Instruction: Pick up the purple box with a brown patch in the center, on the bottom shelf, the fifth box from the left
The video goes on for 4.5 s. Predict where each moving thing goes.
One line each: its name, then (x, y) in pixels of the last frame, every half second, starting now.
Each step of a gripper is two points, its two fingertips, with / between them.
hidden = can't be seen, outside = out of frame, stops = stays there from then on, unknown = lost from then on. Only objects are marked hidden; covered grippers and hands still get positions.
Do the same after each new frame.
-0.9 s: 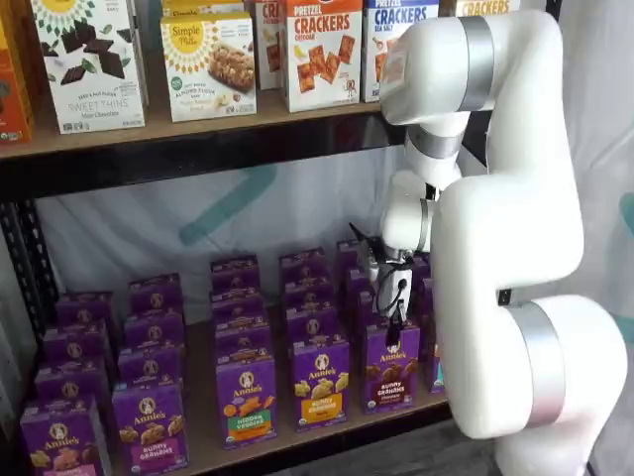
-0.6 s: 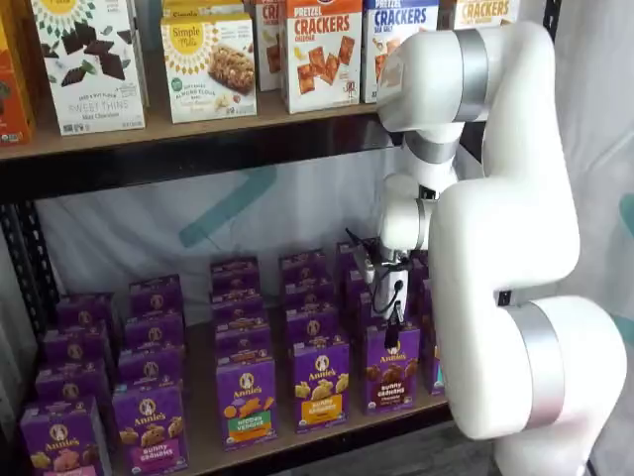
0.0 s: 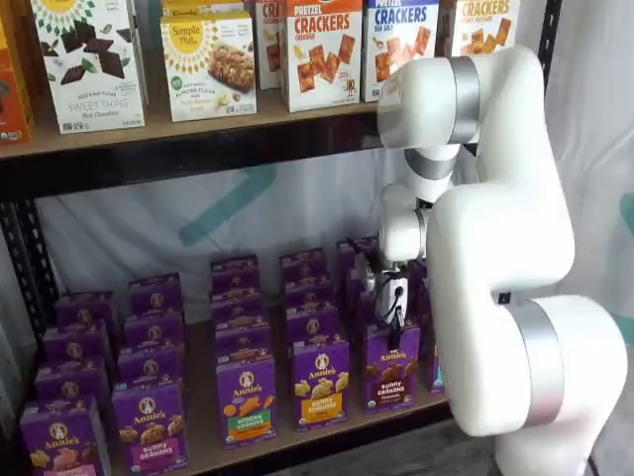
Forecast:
purple chocolate Bunny Grahams box: (390, 368) (390, 368) (390, 368) (390, 368) (390, 368) (390, 368) (390, 369) (392, 373) (394, 377) (395, 381)
robot gripper: (393, 350)/(387, 336) (394, 356)/(388, 342) (395, 360)/(389, 346) (394, 360)/(388, 347) (392, 361)/(387, 347) (391, 360)/(387, 348) (389, 358)/(386, 350) (391, 361)/(388, 353) (392, 364)/(389, 355) (393, 367)/(390, 358)

